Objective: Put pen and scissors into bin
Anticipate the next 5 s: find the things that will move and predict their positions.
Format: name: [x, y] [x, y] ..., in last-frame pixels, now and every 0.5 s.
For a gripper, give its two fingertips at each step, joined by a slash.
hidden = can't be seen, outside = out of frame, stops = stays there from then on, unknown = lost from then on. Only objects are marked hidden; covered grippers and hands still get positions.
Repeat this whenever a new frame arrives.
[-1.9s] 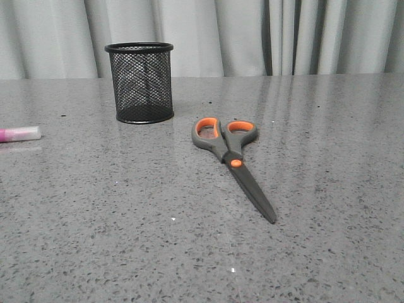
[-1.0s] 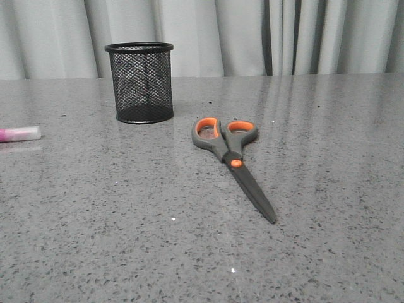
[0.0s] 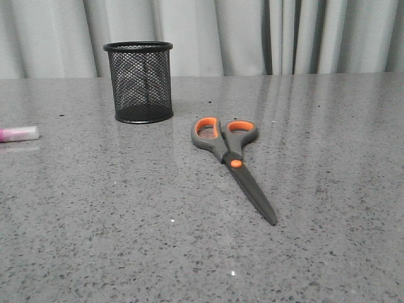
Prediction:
pink pen with translucent cap: [19, 134] [19, 134] [19, 134] [19, 134] [19, 134] [24, 115] [67, 17] [128, 12] [150, 46] [147, 65] [143, 71]

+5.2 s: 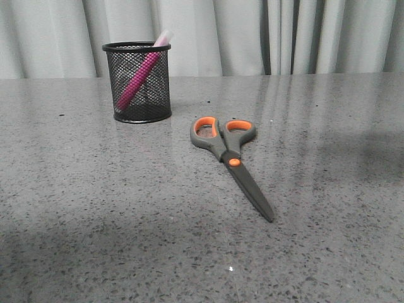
grey and orange scissors: [234, 158] [234, 158] [230, 132] [227, 105] [206, 81] [173, 57] [140, 34] [134, 44] [129, 52] stops
right gripper: outside [222, 114]/[261, 105] [216, 106]/[247, 102] [211, 99]/[232, 99] [190, 78]/[206, 81] [159, 49]/[174, 54] [128, 20]/[141, 27] outside outside outside outside

